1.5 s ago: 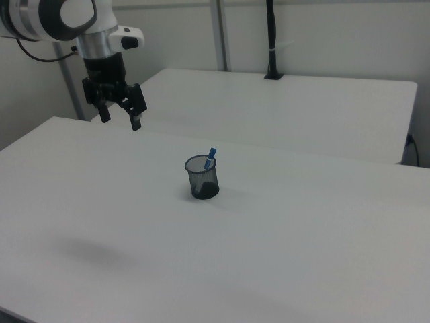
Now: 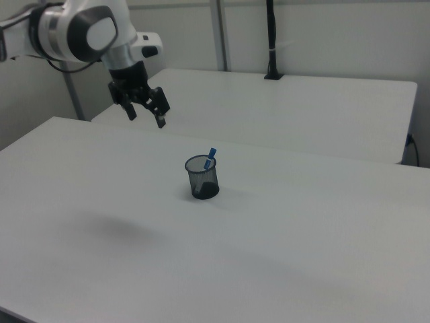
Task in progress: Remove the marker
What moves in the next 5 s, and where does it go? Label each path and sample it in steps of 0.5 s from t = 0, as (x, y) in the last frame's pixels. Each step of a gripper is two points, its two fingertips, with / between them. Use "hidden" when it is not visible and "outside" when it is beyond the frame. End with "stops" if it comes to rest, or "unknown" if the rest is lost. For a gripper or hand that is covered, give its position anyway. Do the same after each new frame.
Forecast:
blue and white marker: (205, 171) (205, 171) (205, 171) (204, 171) (200, 158) (191, 131) (180, 116) (157, 143) (135, 169) (135, 177) (136, 180)
gripper: (162, 125)/(136, 119) (198, 140)/(176, 133) (212, 152)/(196, 145) (219, 155)/(208, 150) (218, 152)/(214, 150) (219, 122)/(215, 120) (188, 95)/(185, 93) (154, 122)/(150, 121) (148, 152)/(143, 151) (150, 152)/(135, 148) (141, 132)/(119, 128)

